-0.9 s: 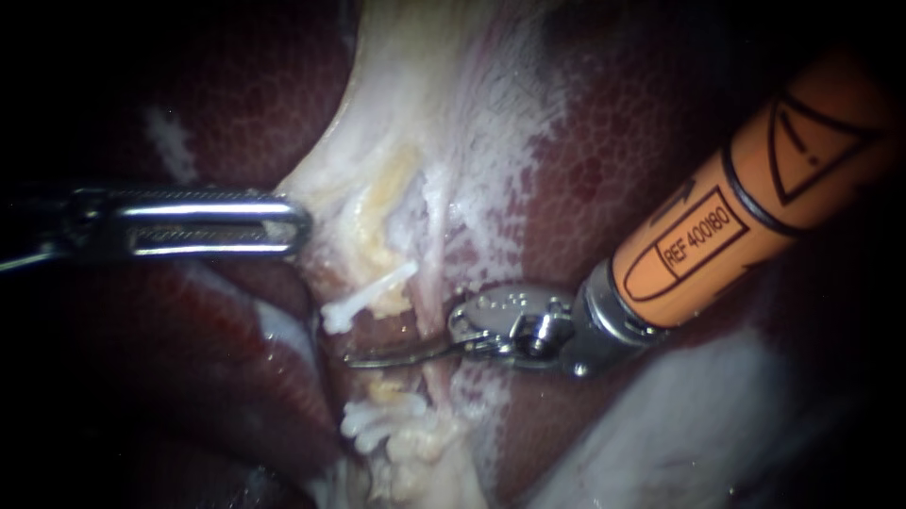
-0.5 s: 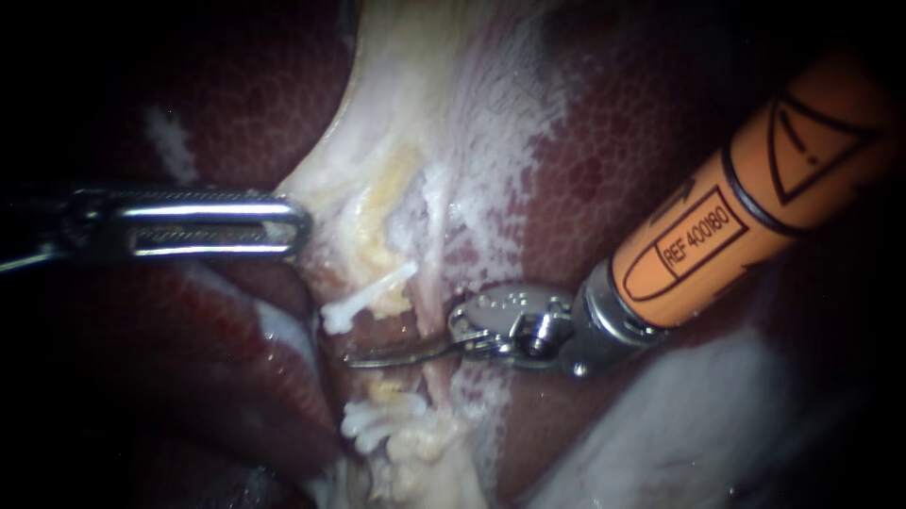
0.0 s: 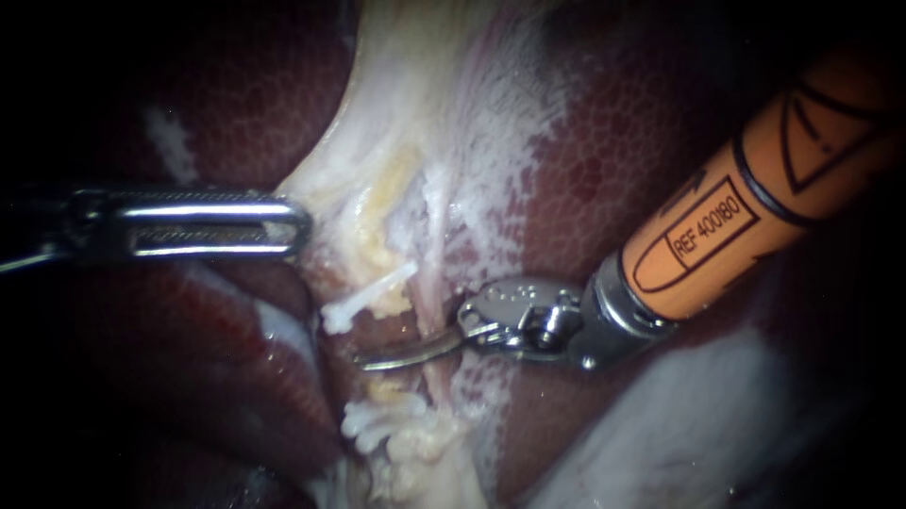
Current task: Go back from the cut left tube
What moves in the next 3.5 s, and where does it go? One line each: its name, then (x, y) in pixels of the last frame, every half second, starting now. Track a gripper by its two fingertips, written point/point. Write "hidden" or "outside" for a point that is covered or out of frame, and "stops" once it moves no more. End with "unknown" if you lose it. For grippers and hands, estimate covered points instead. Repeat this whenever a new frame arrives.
gallbladder with clipped duct: (395, 148) (395, 148) (395, 148) (395, 148) (399, 148) (410, 146) (421, 145) (428, 144)
left gripper: (309, 230)/(303, 216) (309, 230)/(303, 216) (310, 230)/(304, 216) (311, 229)/(305, 215) (321, 229)/(315, 215) (344, 228)/(337, 214) (367, 227)/(360, 214) (381, 226)/(374, 213)
right gripper: (353, 359)/(357, 366) (360, 363)/(371, 378) (427, 318)/(447, 356) (494, 273)/(523, 335) (537, 245)/(571, 323) (545, 242)/(576, 324) (553, 239)/(580, 325) (558, 238)/(583, 325)

